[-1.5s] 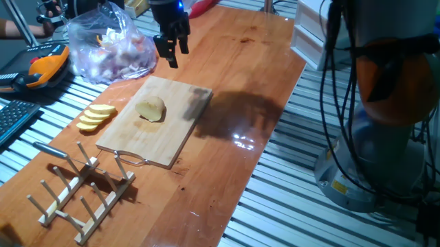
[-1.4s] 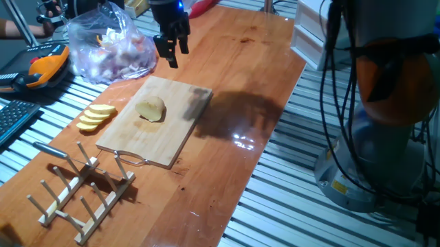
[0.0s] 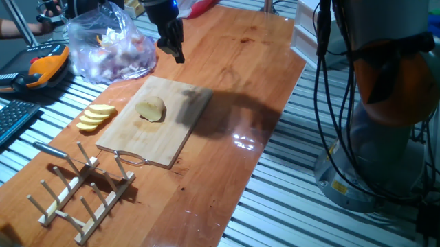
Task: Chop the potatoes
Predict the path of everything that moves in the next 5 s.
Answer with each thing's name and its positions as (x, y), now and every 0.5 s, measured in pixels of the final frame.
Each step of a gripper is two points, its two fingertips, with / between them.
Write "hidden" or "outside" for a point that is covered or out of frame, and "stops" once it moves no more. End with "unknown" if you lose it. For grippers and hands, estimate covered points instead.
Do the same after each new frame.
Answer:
gripper: (179, 62)/(179, 62) (179, 62)/(179, 62) (179, 62)/(179, 62) (179, 62)/(179, 62) (155, 57)/(155, 57) (148, 76)/(148, 76) (141, 97)/(141, 97) (129, 112)/(129, 112) (120, 120)/(120, 120) (120, 120)/(120, 120) (101, 132)/(101, 132)

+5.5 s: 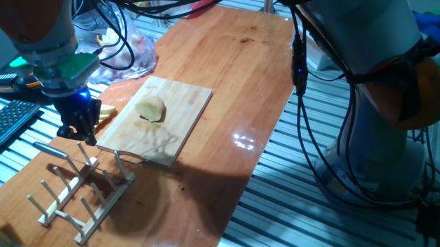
gripper: (90, 140)/(90, 140) (89, 141)/(89, 141) (89, 141)/(89, 141) (91, 139)/(91, 139) (91, 140)/(91, 140) (83, 143)/(83, 143) (65, 150)/(66, 149) (64, 154)/(71, 146) (67, 158)/(74, 148) (72, 163)/(79, 153) (80, 166)/(86, 156)

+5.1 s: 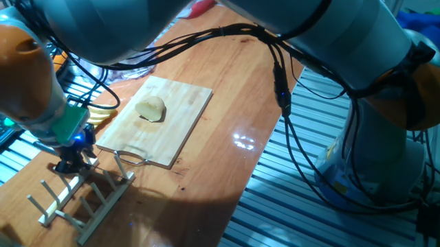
steel cleaver: (81, 163) (87, 164) (88, 163) (85, 156) (86, 149) (91, 143) (97, 137) (99, 135) (102, 134) (100, 136) (98, 138)
wooden peg rack: (84, 194) (84, 194) (84, 194) (89, 193) (89, 193) (89, 193) (89, 193) (90, 193) stops
gripper: (81, 165)/(87, 156) (83, 162)/(86, 159) (83, 161)/(85, 158) (81, 155)/(82, 154) (78, 145)/(79, 145) (85, 135)/(85, 135) (90, 130)/(90, 130) (97, 126)/(97, 125) (92, 127)/(93, 127) (85, 133)/(86, 133) (86, 133)/(86, 133)

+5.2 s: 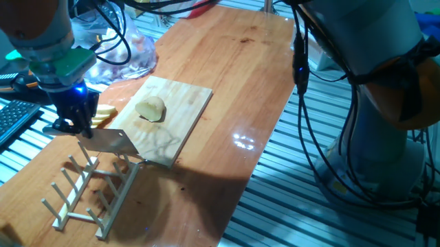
steel cleaver: (97, 139) (106, 129) (114, 119) (111, 121) (113, 119) (113, 117) (113, 118) (114, 113) (118, 91) (127, 83) (128, 84)
gripper: (86, 133)/(86, 132) (90, 123)/(90, 123) (105, 114)/(105, 113) (101, 117)/(101, 117) (102, 115)/(102, 114) (102, 115)/(102, 114) (102, 115)/(102, 114) (102, 114)/(103, 114) (106, 89)/(106, 89) (119, 77)/(119, 76) (115, 86)/(115, 86)

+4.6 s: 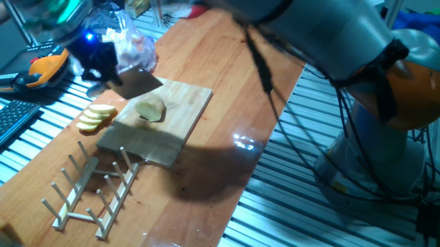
steel cleaver: (129, 83) (128, 84) (128, 86) (127, 87) (127, 86) (142, 86) (146, 86) stops
gripper: (118, 81)/(118, 80) (115, 86)/(115, 86) (115, 86)/(115, 86) (115, 86)/(115, 86) (114, 85)/(114, 85) (133, 84)/(133, 84) (136, 84)/(136, 84) stops

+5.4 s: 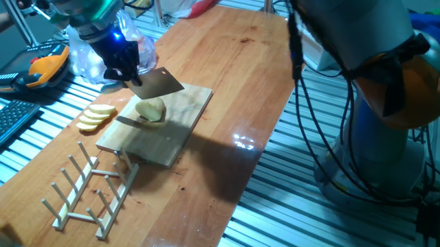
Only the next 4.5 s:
gripper: (137, 83)/(137, 82) (139, 70)/(139, 69) (144, 71)/(145, 71) (145, 77)/(145, 76) (143, 80)/(143, 80) (142, 81)/(143, 81) stops

